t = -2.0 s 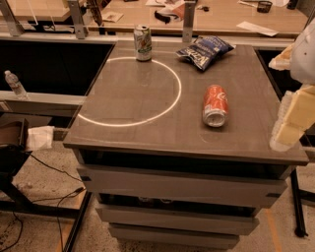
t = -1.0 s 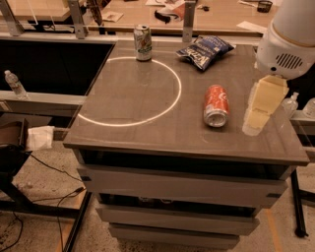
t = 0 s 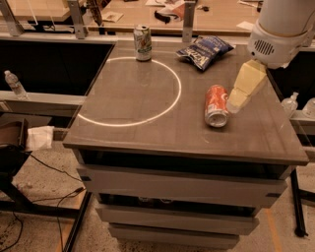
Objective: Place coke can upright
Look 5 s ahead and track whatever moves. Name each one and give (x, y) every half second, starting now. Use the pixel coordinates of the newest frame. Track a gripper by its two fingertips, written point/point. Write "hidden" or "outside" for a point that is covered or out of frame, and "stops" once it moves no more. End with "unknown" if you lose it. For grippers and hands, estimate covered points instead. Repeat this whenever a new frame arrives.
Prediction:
robot gripper: (231, 109)/(276, 62) (226, 102)/(287, 66) (222, 98)/(287, 68) (212, 89)/(279, 69) (202, 83)/(269, 69) (197, 80)/(263, 75) (191, 76)/(256, 79) (184, 70)/(248, 79) (186, 70)/(250, 81) (190, 72)/(256, 82) (195, 74)/(263, 84)

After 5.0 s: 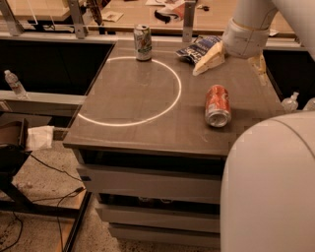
red coke can: (218, 106) (218, 106) (218, 106) (218, 106) (218, 106) (218, 106) (219, 106) (221, 93) (222, 79) (224, 74) (220, 69)
robot gripper: (195, 74)/(263, 84) (195, 87)/(265, 95) (194, 102)/(263, 103) (189, 108)/(256, 105) (184, 109)/(249, 105) (197, 111)/(237, 107) (202, 112)/(232, 107) (205, 97)/(234, 91) (205, 80)/(233, 76) (208, 73)/(230, 71) (204, 66)/(225, 66)

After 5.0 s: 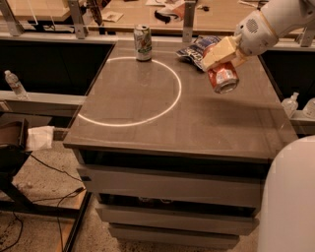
red coke can: (220, 69) (223, 70) (223, 74) (226, 78) (229, 81) (230, 83) (228, 85) (227, 91) (222, 94) (220, 97) (220, 99)
robot gripper: (204, 66)/(225, 66) (207, 68)/(226, 66) (209, 73)/(225, 68) (212, 76)/(225, 69) (216, 79)/(225, 69) (216, 82)/(226, 71) (214, 85)/(224, 73) (214, 90)/(223, 78) (210, 93)/(220, 81) (209, 98)/(218, 84) (209, 101)/(218, 85)

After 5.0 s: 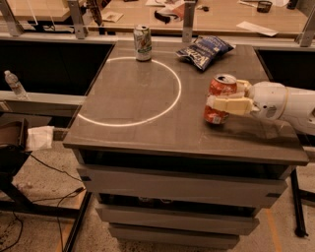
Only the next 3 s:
red coke can: (220, 99) (221, 102) (222, 107) (223, 109) (223, 111) stops
robot gripper: (209, 101)/(218, 85) (209, 106)/(218, 87) (210, 111)/(219, 90) (211, 115)/(219, 92) (213, 122)/(221, 90) (217, 130)/(222, 86) (221, 139)/(223, 82)

